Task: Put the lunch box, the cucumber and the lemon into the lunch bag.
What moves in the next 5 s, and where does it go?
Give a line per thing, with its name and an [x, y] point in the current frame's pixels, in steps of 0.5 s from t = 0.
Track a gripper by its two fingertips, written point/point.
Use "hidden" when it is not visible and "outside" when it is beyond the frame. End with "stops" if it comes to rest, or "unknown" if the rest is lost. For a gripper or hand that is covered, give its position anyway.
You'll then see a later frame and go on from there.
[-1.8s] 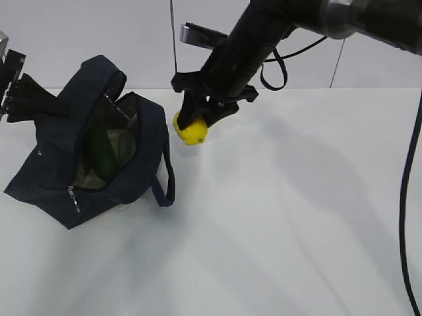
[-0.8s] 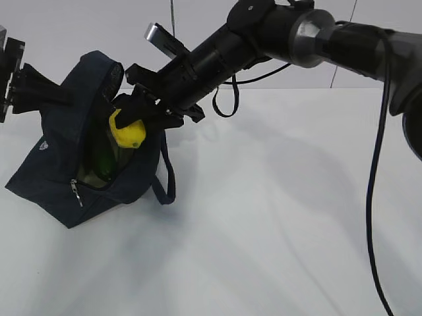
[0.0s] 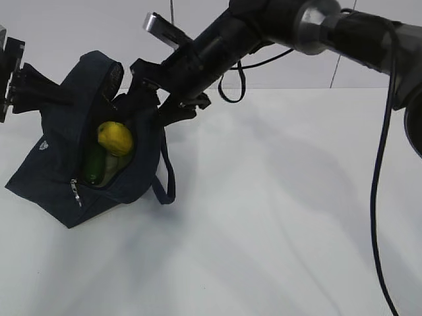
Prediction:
yellow lemon: [115, 138] [116, 140] [116, 139] [115, 139] [115, 139] [117, 139] [136, 137] hidden hidden hidden hidden
navy lunch bag: [90, 149] [90, 149] [90, 149] [90, 149] [90, 149] [91, 149] [116, 150] [168, 141] [222, 133] [234, 141] [235, 145]
pale green lunch box: [107, 159] [107, 159] [107, 159] [107, 159] [107, 159] [109, 160] [131, 162] hidden hidden hidden hidden
robot's left gripper: [72, 101]/[72, 101] [72, 101]/[72, 101] [72, 101]/[72, 101] [72, 101]/[72, 101] [72, 101]/[72, 101] [72, 101]/[73, 101] [117, 110]/[117, 110] [170, 97]/[170, 96] [212, 95]/[212, 95] [226, 123]/[226, 122] [218, 128]/[223, 118]
robot's right gripper: [120, 118]/[146, 126] [154, 117]/[180, 120] [150, 134]/[176, 137] [145, 142]/[169, 144] [144, 142]/[168, 144] [148, 141]/[157, 143] [168, 143]/[169, 143] [205, 87]/[205, 87] [247, 82]/[247, 82] [252, 87]/[252, 87] [245, 95]/[257, 91]

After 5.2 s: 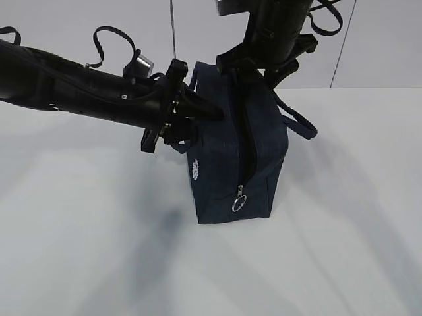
robot's left gripper: [216, 131]/[224, 115] [202, 118]/[209, 101] [197, 100]/[203, 81] [191, 66]/[197, 45] [152, 86]/[164, 74] [100, 80]/[118, 73] [95, 71]/[113, 64] stops
robot's right gripper: [240, 96]/[261, 89] [241, 78]/[266, 71] [239, 37]/[266, 33] outside [317, 33]/[349, 24] [306, 114]/[334, 103] [304, 143]/[332, 132] [287, 177]/[312, 162] [255, 209]/[275, 193] [247, 231]/[266, 216] [235, 221]/[254, 207]

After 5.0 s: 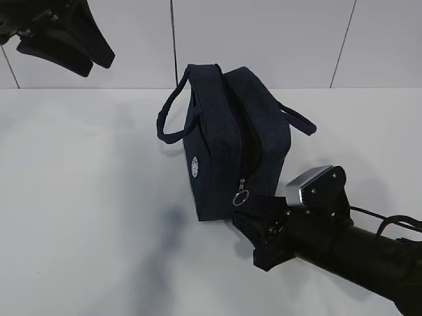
navy lunch bag: [235, 144] [233, 144] [235, 143] [233, 138] [235, 133] stops
robot's right gripper: [235, 221]/[254, 207] [224, 204]/[242, 191] [226, 213]/[244, 200] [215, 212]/[232, 197] [212, 193]/[230, 180] [206, 194]/[223, 180] [207, 196]/[224, 181] [214, 190]/[228, 180] [216, 191]/[229, 182] [221, 189]/[230, 182] [227, 187]/[227, 187]

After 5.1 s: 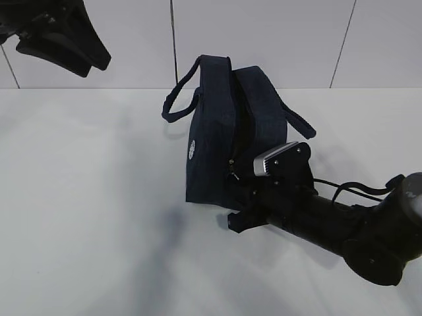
robot's left gripper: [93, 71]/[108, 65] [104, 90]/[119, 90] [115, 98]/[127, 100] [119, 148]/[134, 151] [164, 173]/[176, 181] [185, 178]/[196, 187] [199, 179]/[210, 188] [214, 178]/[214, 179] [216, 178]/[216, 178] [217, 179]/[217, 179] [215, 183]/[215, 183]
robot's right gripper: [227, 187]/[227, 187] [224, 184]/[224, 184] [235, 192]/[235, 192] [238, 183]/[238, 183] [239, 184]/[239, 184] [240, 183]/[240, 183] [240, 182]/[240, 182] [240, 182]/[240, 182] [246, 160]/[246, 160] [248, 138]/[248, 138] [243, 101]/[243, 101]

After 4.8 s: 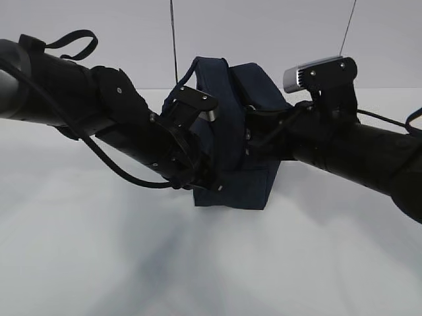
navy lunch bag: [235, 134] [234, 135] [232, 135] [231, 136] [231, 136] [233, 137] [233, 139] [233, 140] [233, 140] [225, 144] [217, 147]
robot's left gripper: [216, 181]/[216, 181] [212, 187]/[212, 187] [211, 189]/[211, 189] [211, 190]/[211, 190] [211, 191]/[211, 191] [210, 192]/[210, 192] [208, 189]/[214, 191] [173, 162]/[191, 159] [184, 98]/[201, 93] [200, 105]/[215, 101] [200, 113]/[200, 113]
robot's right gripper: [247, 121]/[247, 121] [241, 81]/[241, 81] [234, 67]/[234, 67] [229, 53]/[229, 53] [219, 44]/[219, 44] [233, 56]/[233, 56] [230, 57]/[230, 57] [228, 59]/[228, 59] [228, 59]/[228, 59] [227, 58]/[227, 58] [224, 64]/[224, 64]

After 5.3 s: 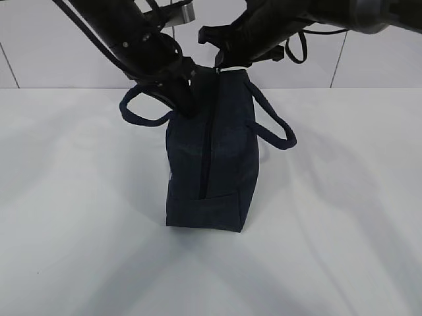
navy lunch bag: [212, 149] [213, 150] [212, 152] [209, 155] [208, 156] [207, 157] [204, 159] [203, 160] stops
robot's left gripper: [194, 113]/[194, 113] [194, 112]/[194, 112] [197, 114]/[198, 114] [192, 115]/[193, 115] [184, 101]/[200, 100] [204, 106]/[207, 106] [204, 108]/[204, 108] [204, 109]/[204, 109] [203, 110]/[203, 110] [200, 112]/[202, 112] [185, 117]/[202, 116]
robot's right gripper: [217, 65]/[217, 65] [231, 57]/[231, 57] [231, 75]/[231, 75] [231, 86]/[231, 86] [231, 86]/[231, 86] [231, 86]/[231, 86] [234, 96]/[234, 96] [235, 104]/[235, 104] [233, 102]/[233, 102] [226, 89]/[241, 89] [245, 75]/[263, 73]

